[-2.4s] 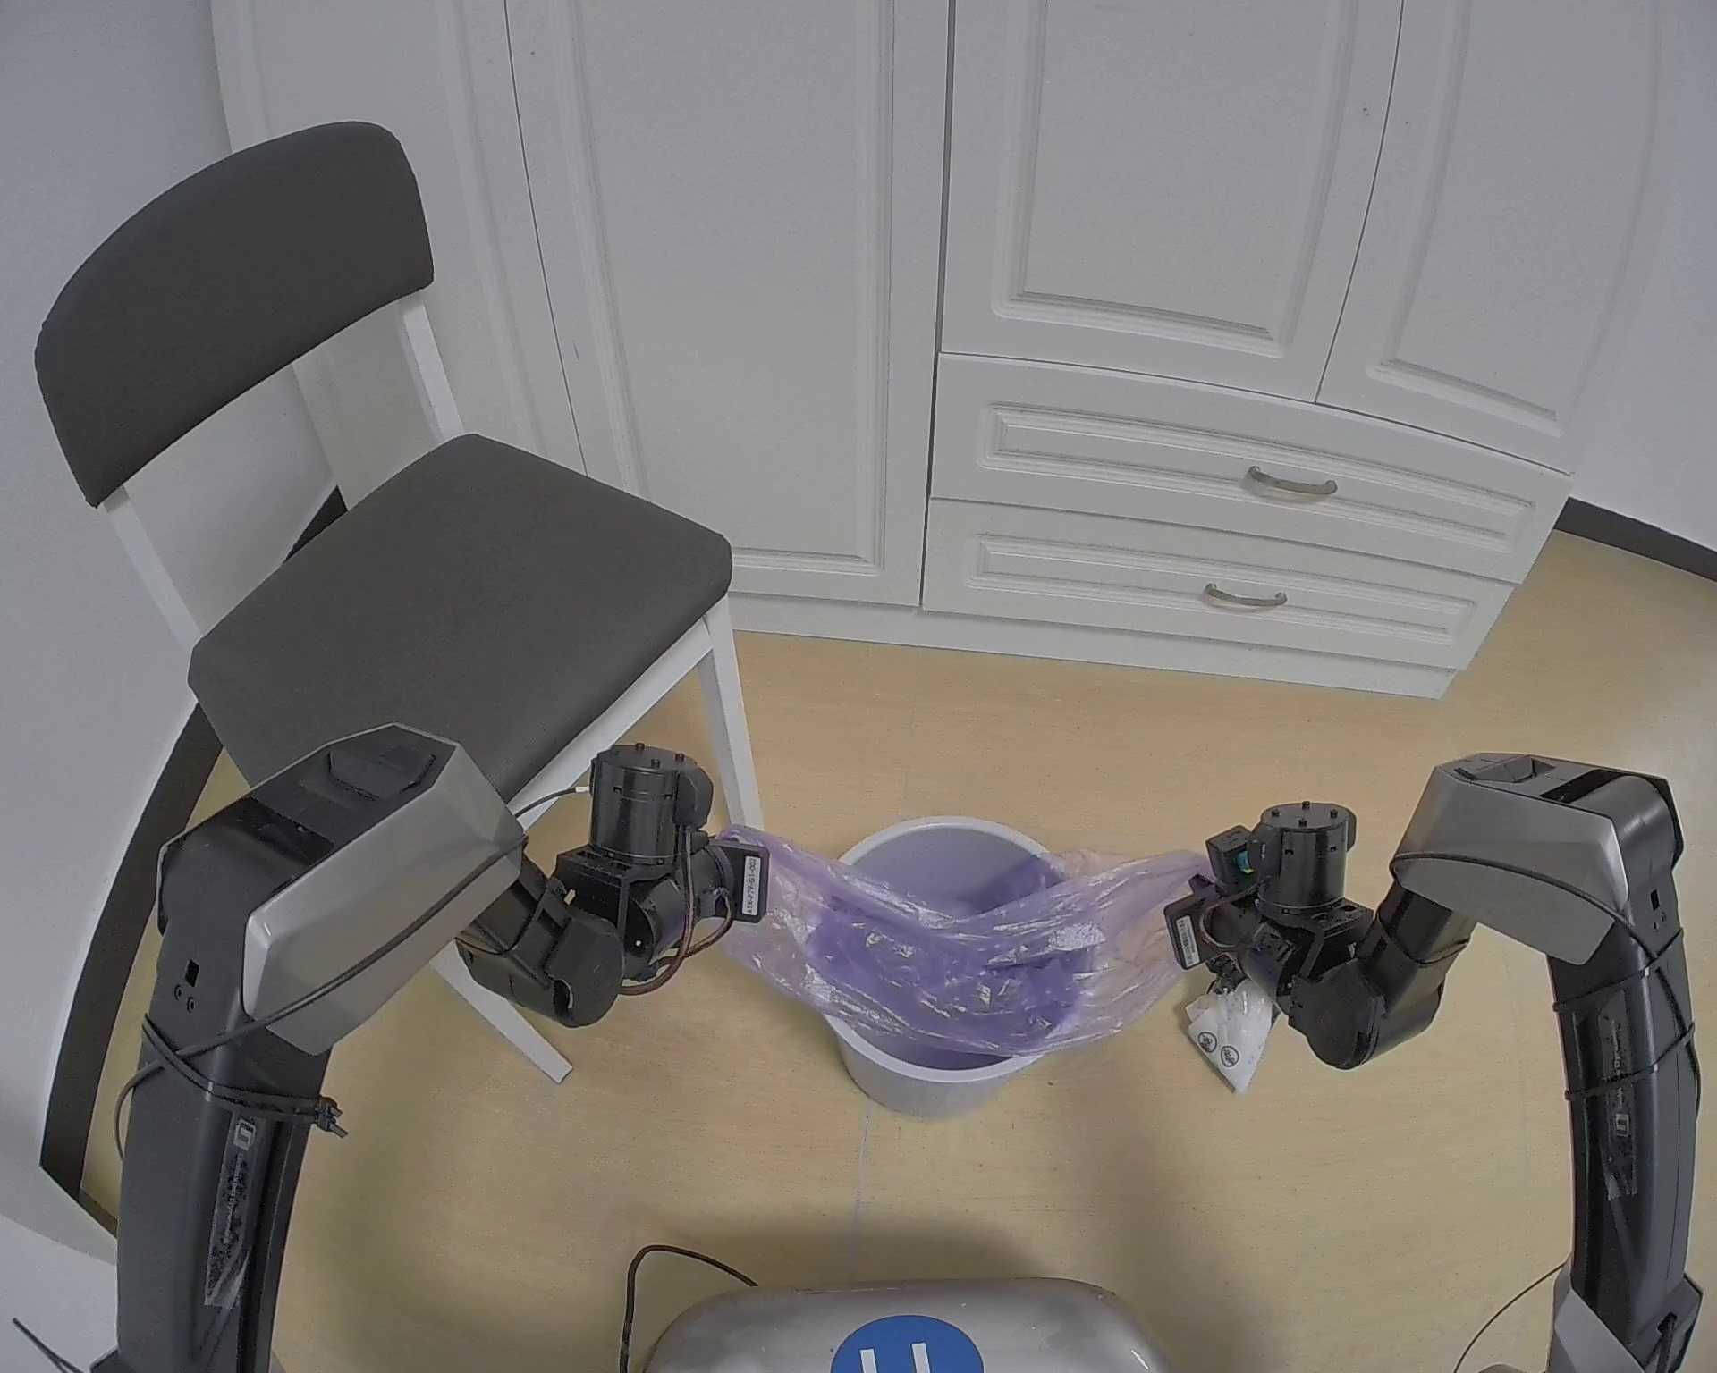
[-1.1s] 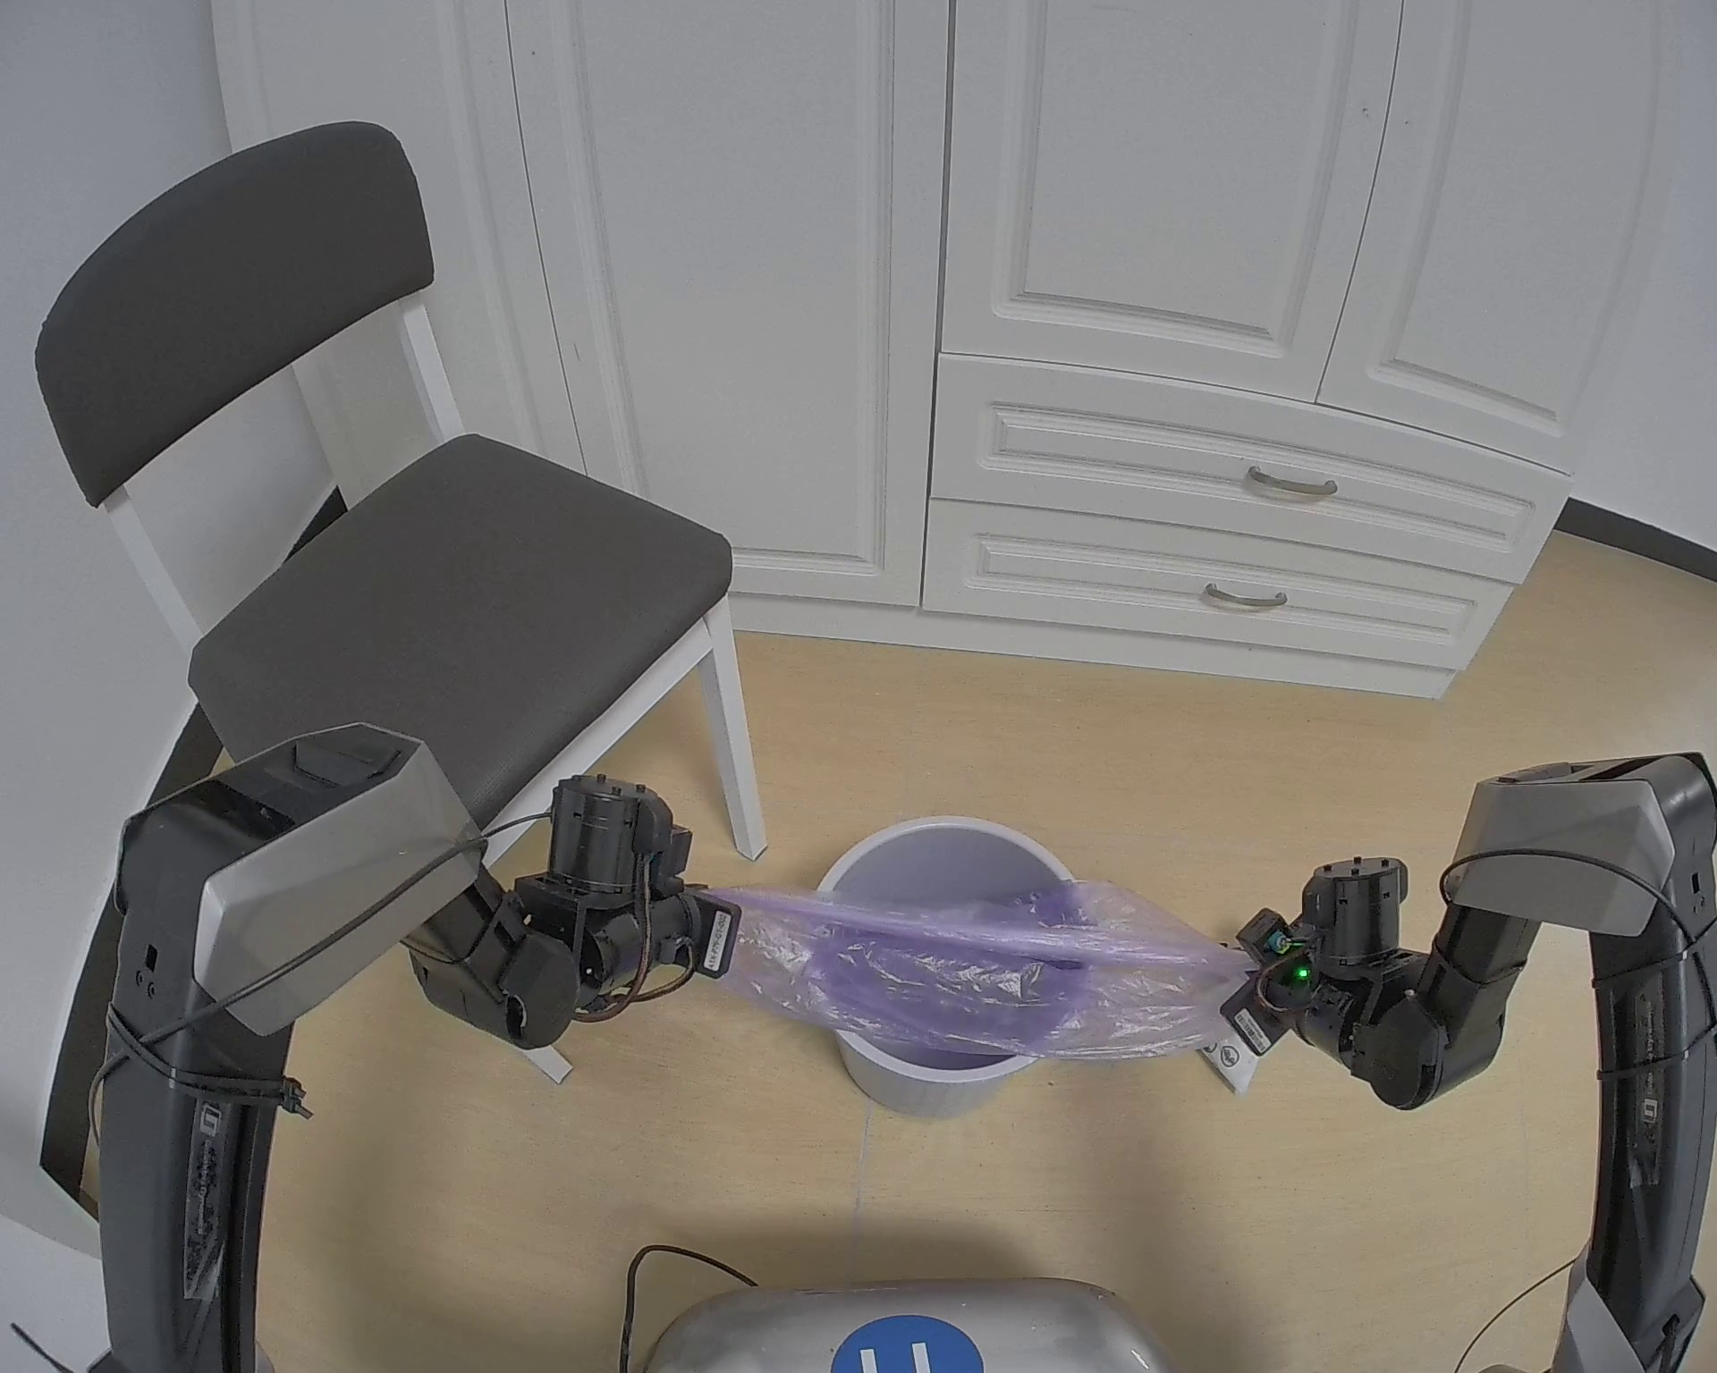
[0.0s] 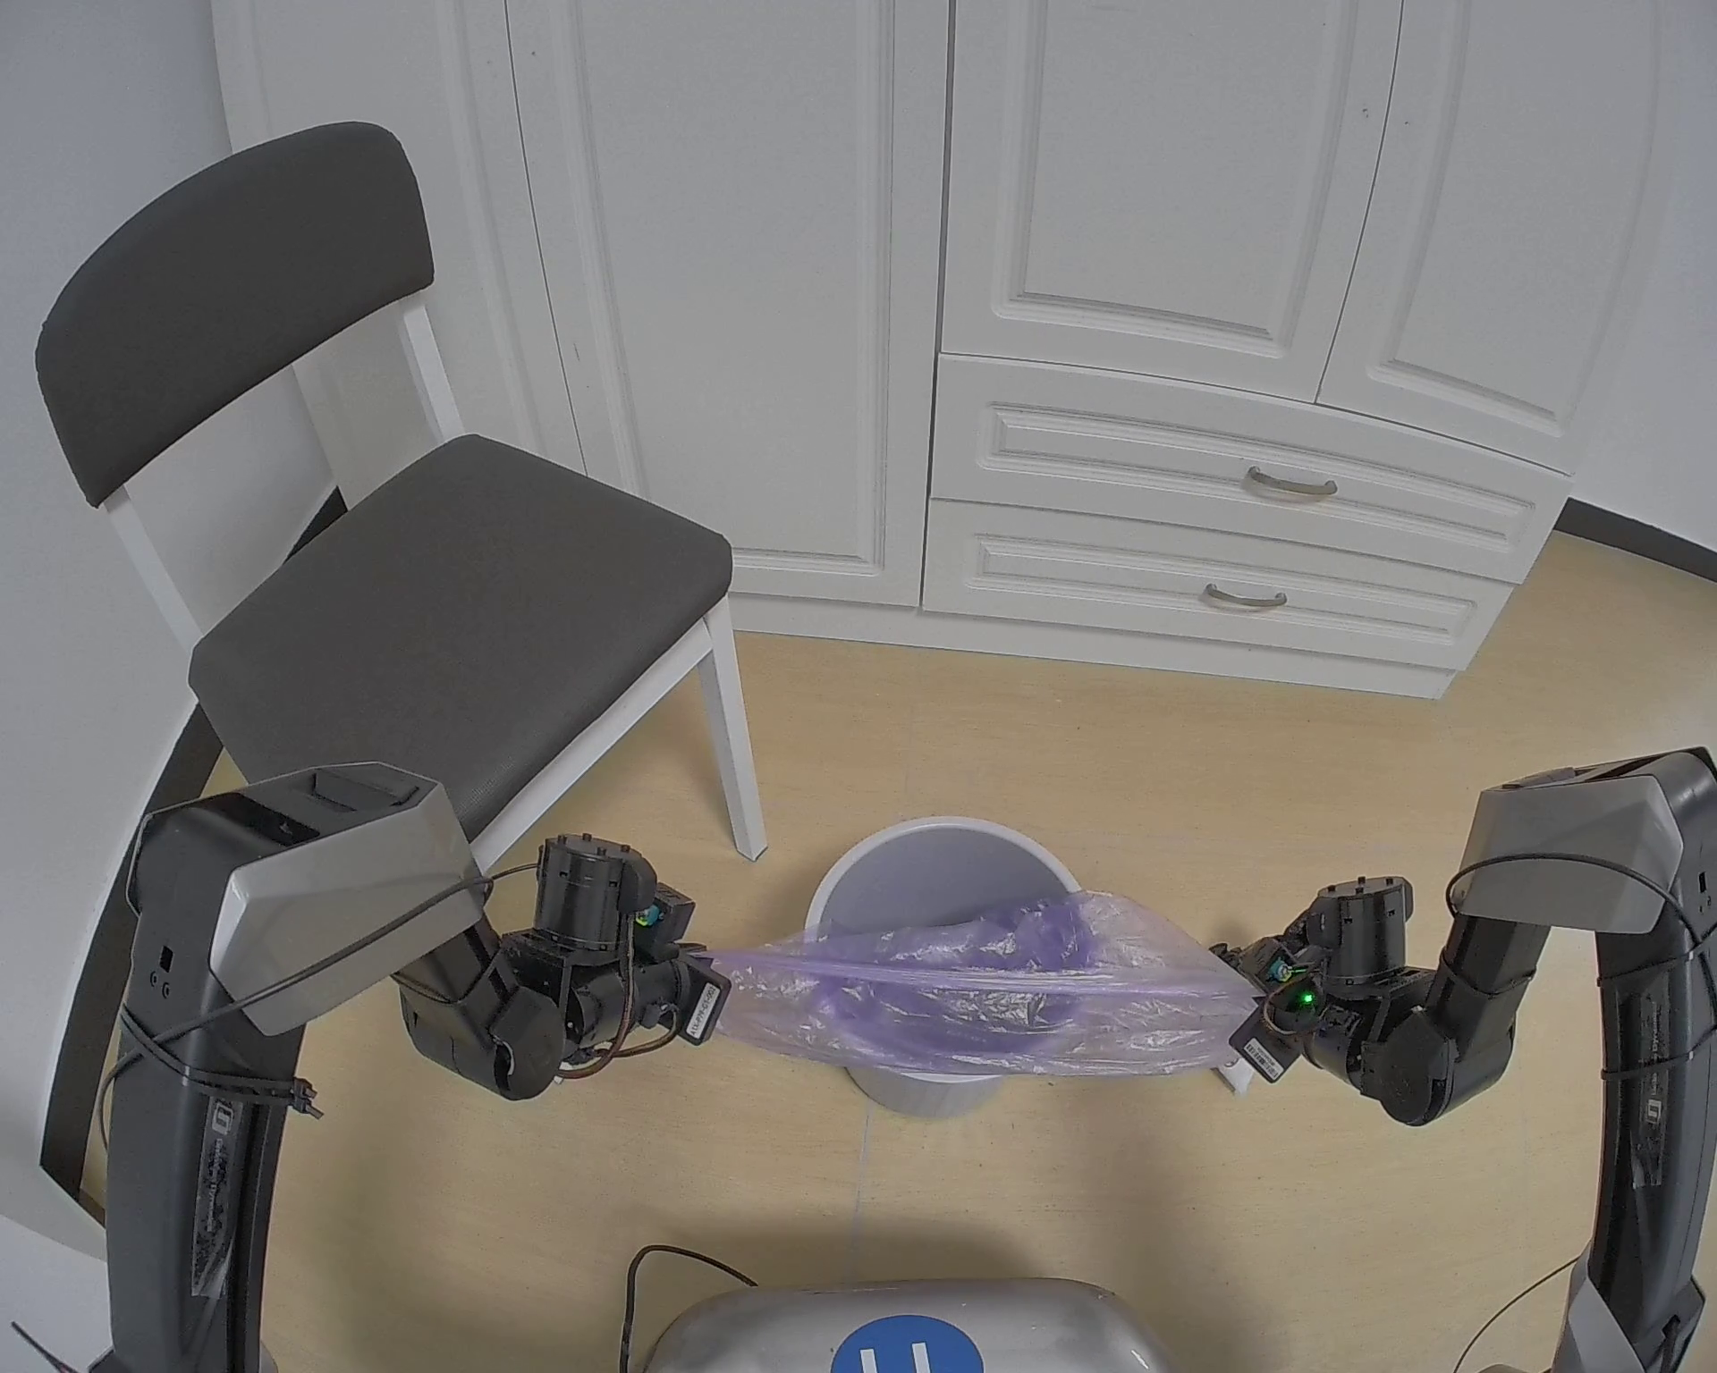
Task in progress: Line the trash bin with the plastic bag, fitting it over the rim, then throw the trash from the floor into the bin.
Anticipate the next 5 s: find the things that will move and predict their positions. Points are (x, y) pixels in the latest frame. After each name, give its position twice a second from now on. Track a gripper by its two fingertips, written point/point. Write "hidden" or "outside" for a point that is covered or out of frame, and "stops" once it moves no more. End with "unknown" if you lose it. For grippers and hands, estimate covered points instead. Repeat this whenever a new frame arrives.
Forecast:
purple plastic bag: (985, 992) (990, 985) (994, 983) (998, 989) (1003, 994) (986, 971) (965, 965) (966, 958) (970, 962) (971, 980) (960, 983)
robot's left gripper: (688, 950)/(694, 953) (680, 965)/(685, 968) (671, 958)/(676, 962) (669, 972)/(674, 976) (683, 997)/(688, 1001) (704, 952)/(710, 956) (704, 937)/(710, 940) (689, 956)/(694, 959) (692, 967)/(698, 970) (716, 974)/(721, 978) (724, 977)/(729, 981)
robot's right gripper: (1269, 989)/(1273, 984) (1284, 983)/(1288, 978) (1300, 970)/(1305, 965) (1315, 961)/(1319, 956) (1313, 988)/(1317, 983) (1267, 946)/(1272, 941) (1218, 913)/(1223, 909) (1248, 911)/(1253, 907) (1253, 923)/(1258, 919) (1241, 950)/(1245, 946) (1167, 931)/(1172, 927)

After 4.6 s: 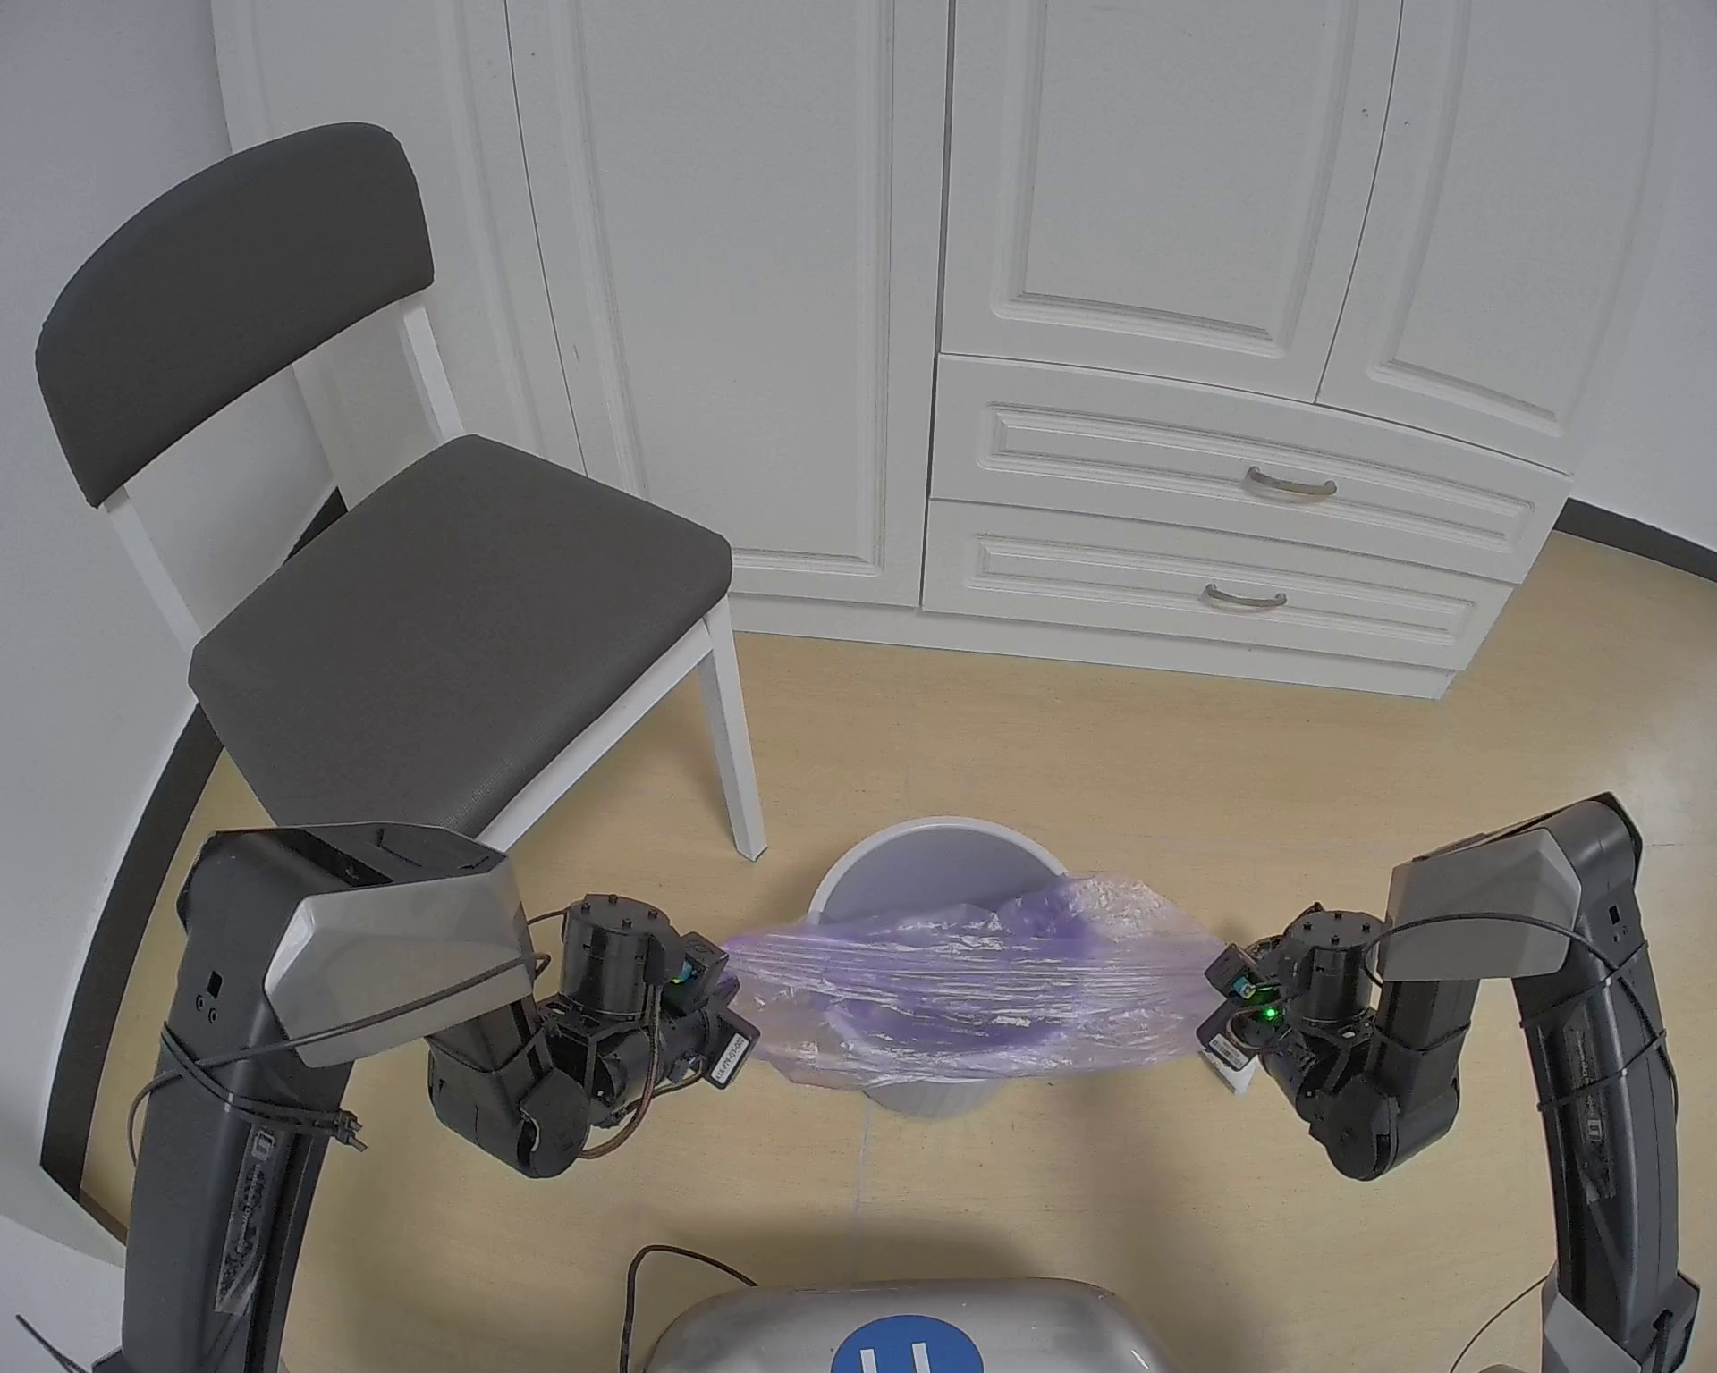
robot's left gripper: (724, 978)/(729, 982) (722, 978)/(727, 982) (703, 988)/(708, 993) (704, 964)/(709, 967) (702, 967)/(707, 970) (701, 972)/(707, 976) (702, 969)/(707, 973) (680, 931)/(685, 935) (685, 943)/(690, 947) (692, 955)/(697, 958) (693, 956)/(698, 959)
robot's right gripper: (1231, 959)/(1235, 955) (1150, 911)/(1155, 908) (1128, 891)/(1133, 888) (1185, 905)/(1190, 902) (1165, 932)/(1256, 863) (1168, 945)/(1237, 870) (1213, 955)/(1267, 896) (1212, 959)/(1261, 909) (1236, 917)/(1281, 862) (1264, 861)/(1314, 804) (1152, 843)/(1251, 783)

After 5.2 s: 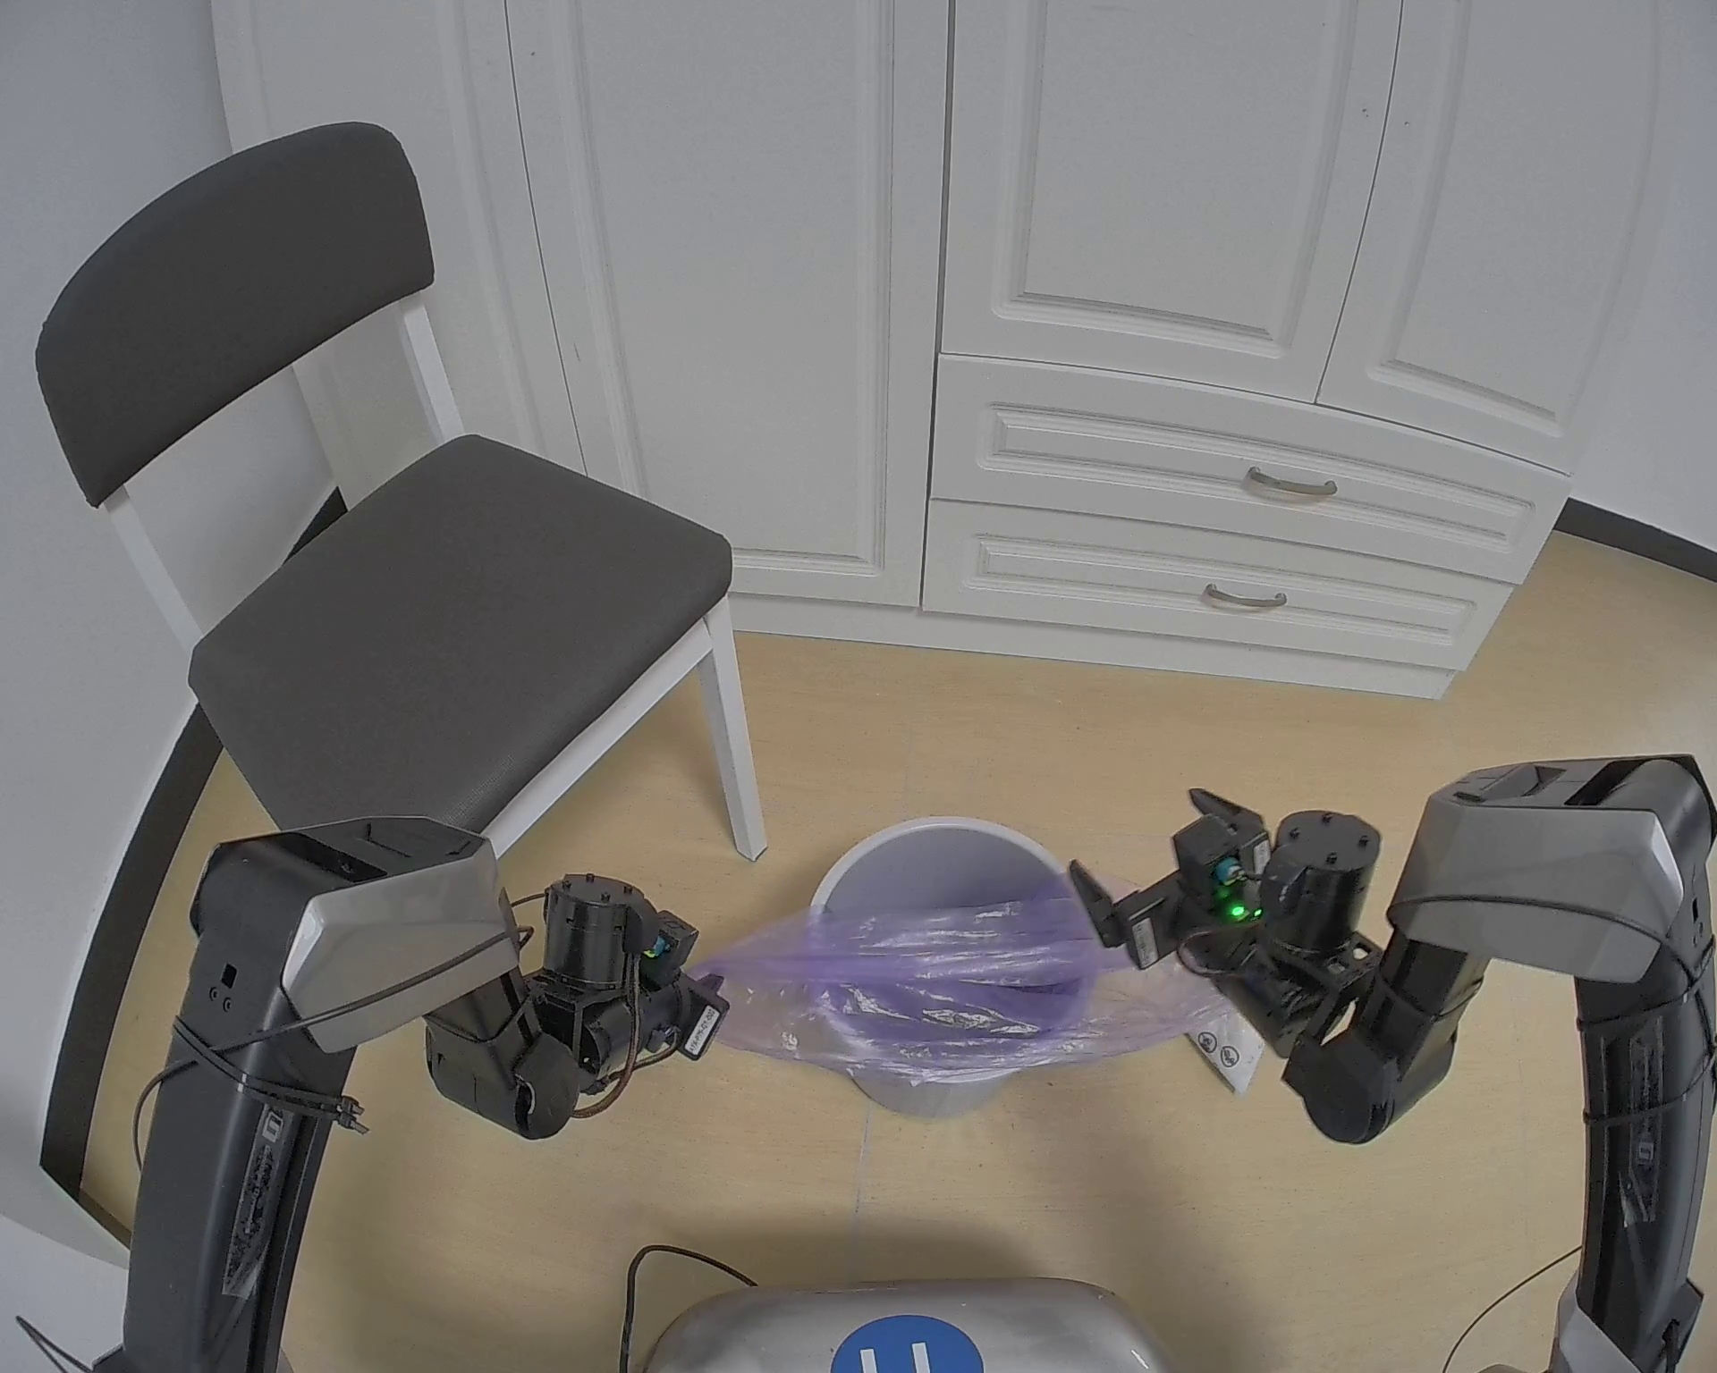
purple plastic bag: (966, 979) (960, 981) (957, 983) (952, 984) (950, 984) (950, 984) (942, 949) (933, 897) (933, 882) (936, 897) (941, 902)
robot's left gripper: (675, 948)/(715, 974) (665, 901)/(763, 966) (689, 887)/(780, 982) (500, 652)/(606, 731) (354, 501)/(463, 562) (340, 493)/(450, 547) (344, 501)/(454, 558) (358, 517)/(468, 582) (386, 543)/(496, 617) (398, 555)/(507, 631) (397, 558)/(506, 633)
robot's right gripper: (1080, 866)/(1191, 799) (1020, 918)/(1111, 815) (1014, 934)/(1072, 801) (986, 954)/(1032, 819) (973, 1023)/(1009, 895) (967, 998)/(1003, 887) (955, 850)/(957, 844) (948, 712)/(952, 708) (983, 731)/(988, 727) (978, 720)/(1015, 696) (965, 781)/(1049, 695)

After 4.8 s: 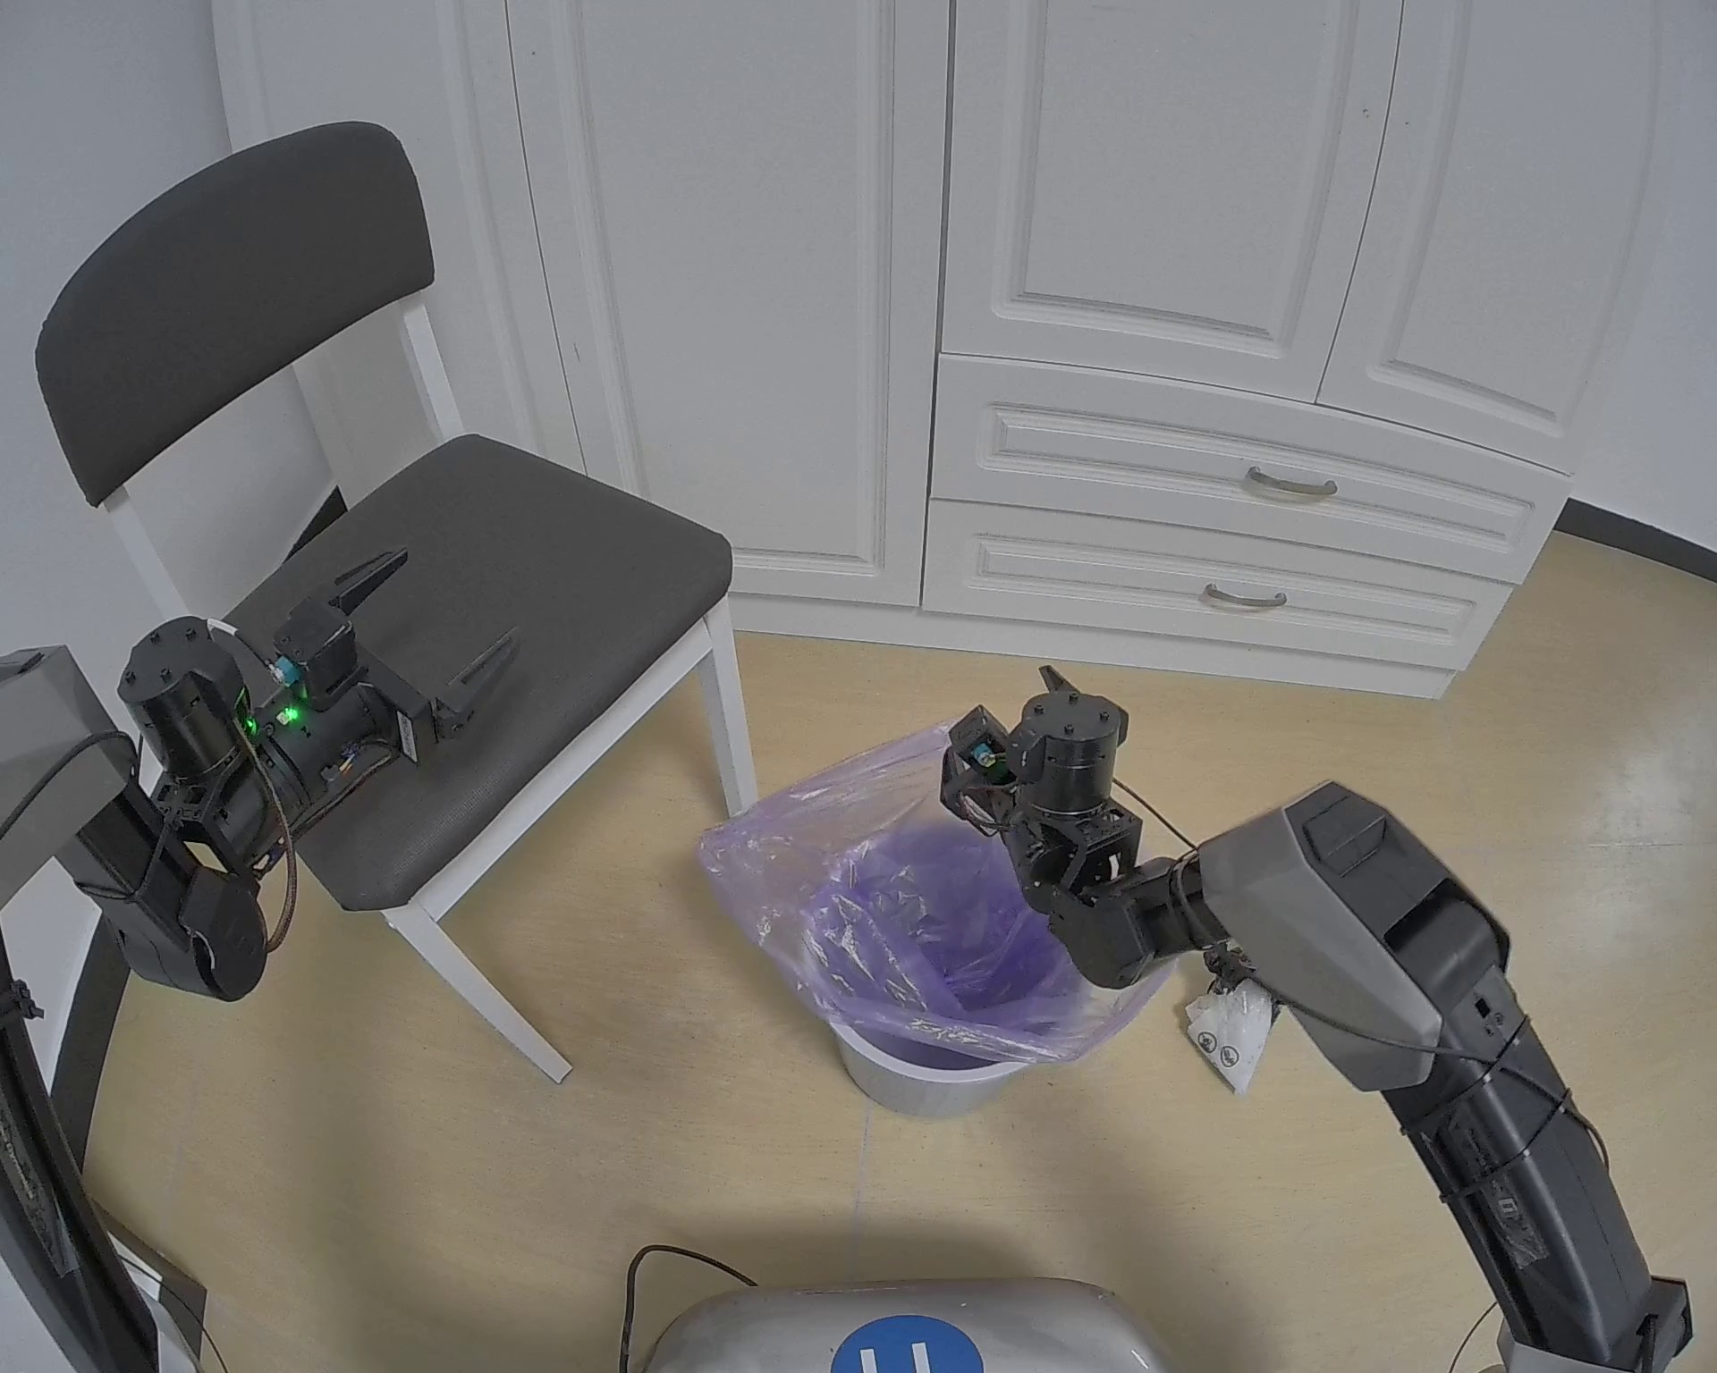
purple plastic bag: (936, 896) (947, 912) (947, 912) (947, 912) (947, 912) (952, 913) (952, 922) (948, 932) stops
robot's left gripper: (398, 557)/(507, 633) (398, 559)/(507, 635) (392, 560)/(500, 635) (376, 556)/(484, 628) (369, 555)/(476, 625) (360, 551)/(467, 619) (361, 552)/(467, 621) (366, 555)/(473, 625) (417, 582)/(525, 658) (516, 705)/(630, 792) (628, 777)/(764, 829)
robot's right gripper: (958, 748)/(1047, 673) (958, 771)/(1044, 668) (947, 1001)/(1010, 872) (903, 1068)/(962, 949) (900, 1051)/(953, 957) (964, 1019)/(967, 1013) (957, 1052)/(960, 1046) (948, 1109)/(951, 1103) (924, 1128)/(989, 1009) (906, 951)/(1028, 847) (1032, 859)/(1157, 792)

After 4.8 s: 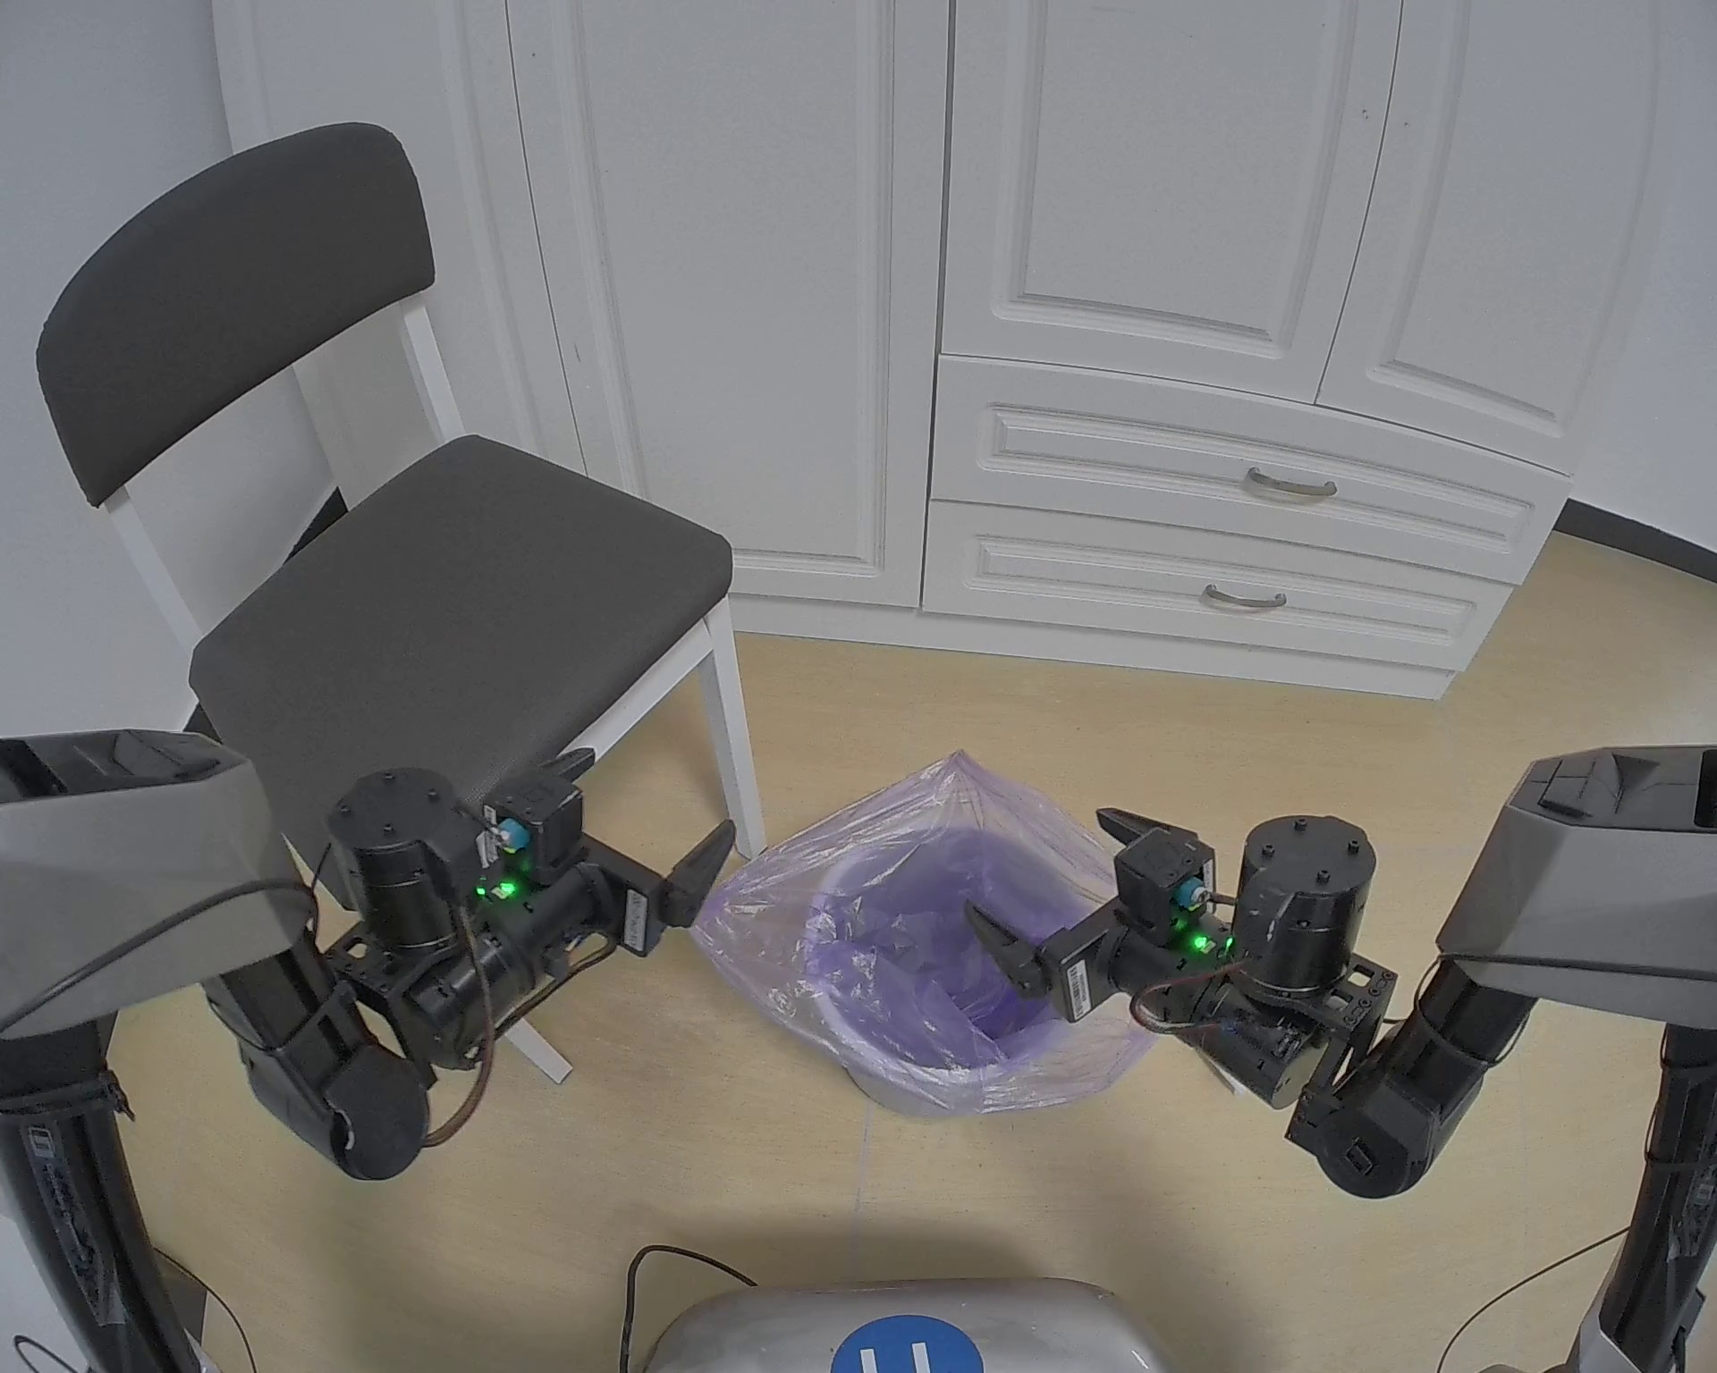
robot's left gripper: (590, 757)/(723, 823) (685, 823)/(815, 872) (703, 785)/(833, 816) (715, 806)/(835, 830) (712, 815)/(827, 834) (706, 818)/(819, 832) (700, 828)/(810, 841) (695, 847)/(801, 859) stops
robot's right gripper: (978, 903)/(1103, 819) (1066, 713)/(1193, 667) (1071, 831)/(1181, 808) (1087, 827)/(1191, 821) (1083, 837)/(1184, 833) (1089, 855)/(1187, 852) (1087, 870)/(1183, 867) (1089, 880)/(1183, 878) (1093, 865)/(1187, 869) (1131, 868)/(1228, 850) (1125, 923)/(1219, 899)

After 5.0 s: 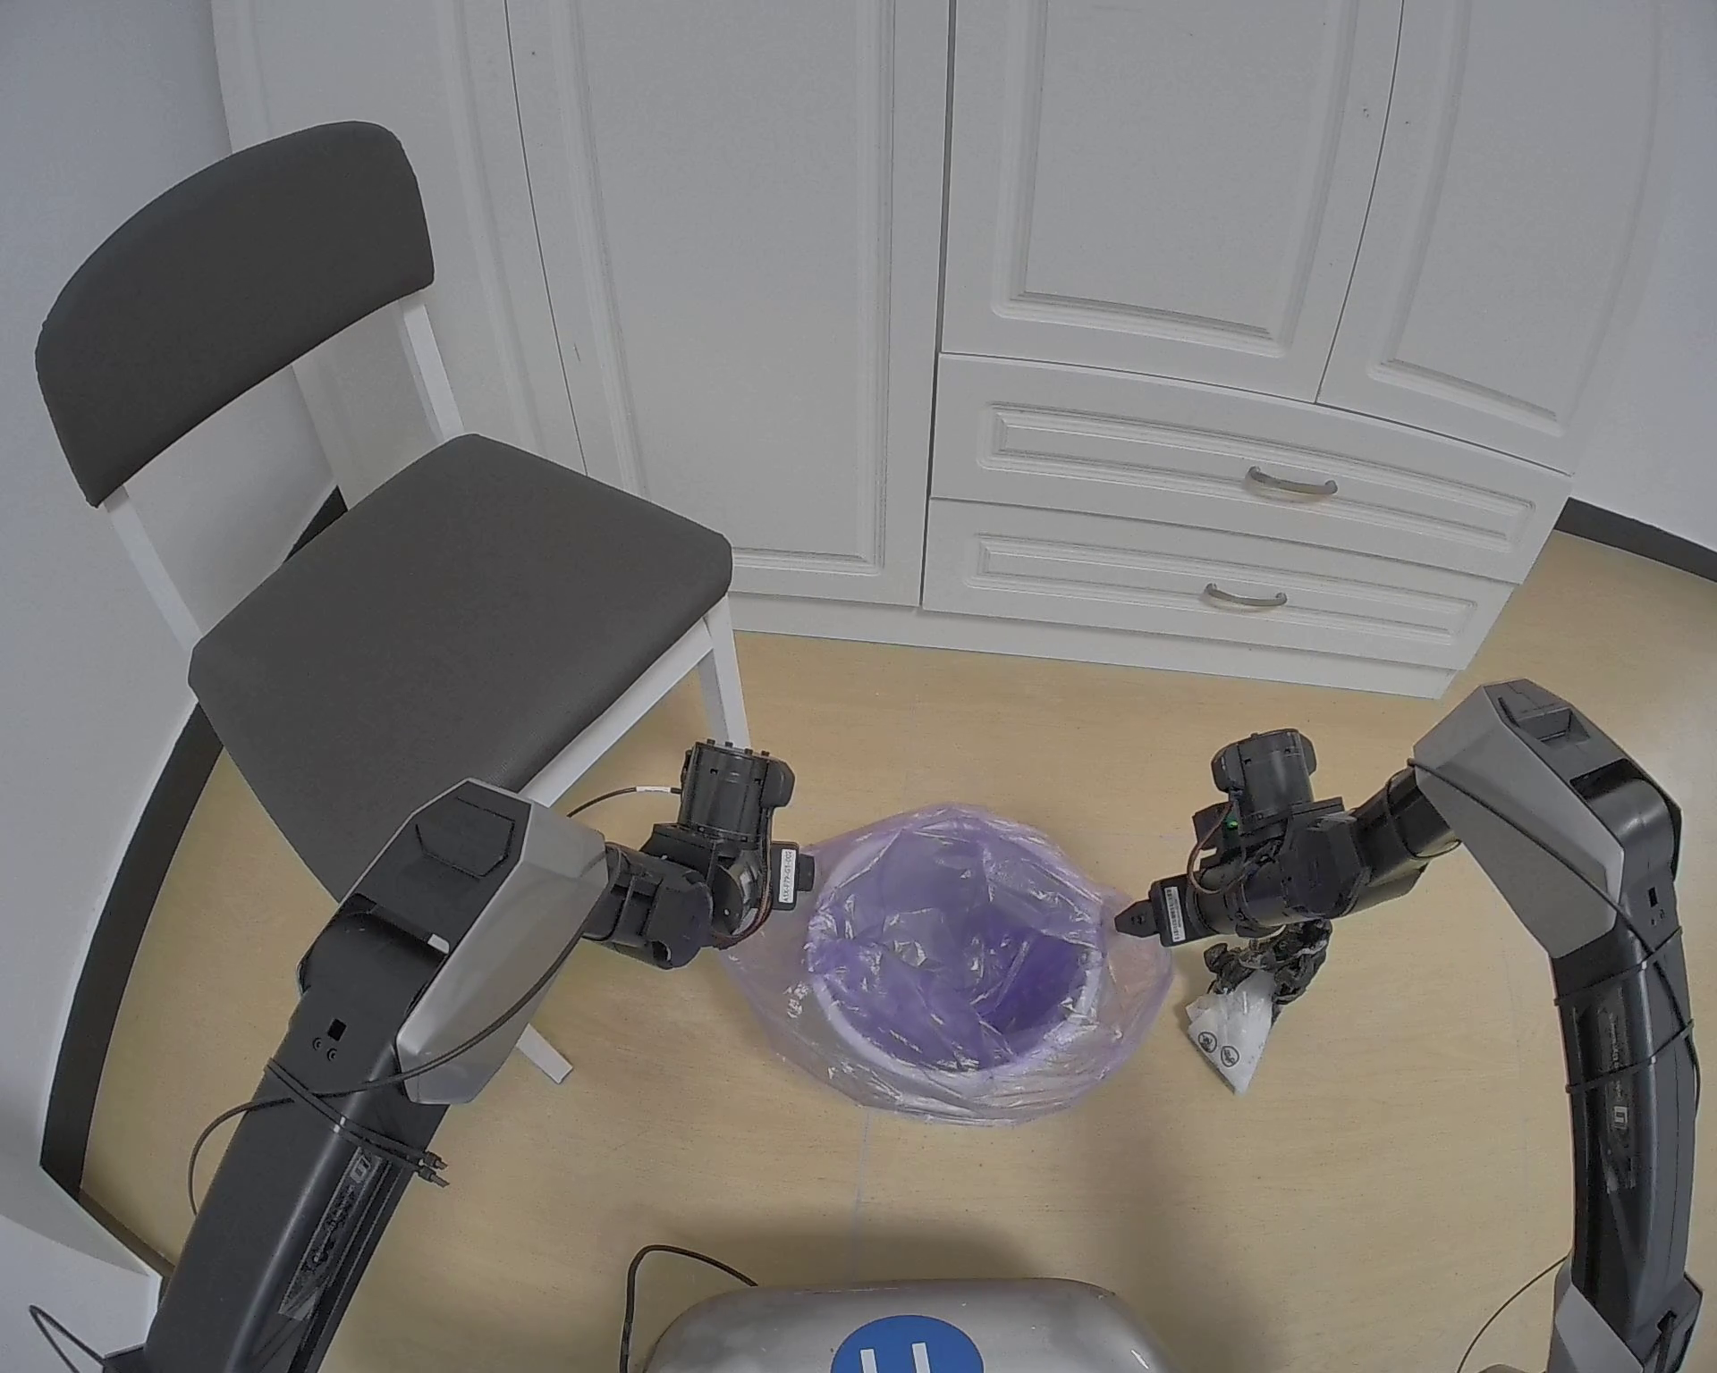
purple plastic bag: (947, 963) (943, 965) (943, 967) (944, 968) (948, 968) (946, 968) (941, 957) (937, 943) (934, 931) stops
light gray trash bin: (950, 965) (950, 965) (950, 965) (950, 965) (950, 965) (950, 965) (945, 961) (942, 951) (942, 939) stops
robot's left gripper: (685, 851)/(793, 858) (683, 863)/(789, 871) (672, 875)/(777, 883) (649, 892)/(760, 903) (677, 955)/(792, 974) (662, 912)/(768, 945) (658, 889)/(753, 929) (655, 887)/(752, 920) (643, 897)/(743, 930) (636, 918)/(737, 963) (623, 917)/(728, 964)
robot's right gripper: (1125, 923)/(1219, 899) (1114, 939)/(1211, 931) (1107, 946)/(1204, 940) (1152, 949)/(1252, 926) (1148, 1023)/(1243, 981) (1136, 1024)/(1230, 983) (1106, 989)/(1199, 950) (1097, 950)/(1190, 915) (1072, 892)/(1166, 877) (1069, 808)/(1162, 810) (1091, 854)/(1185, 856)

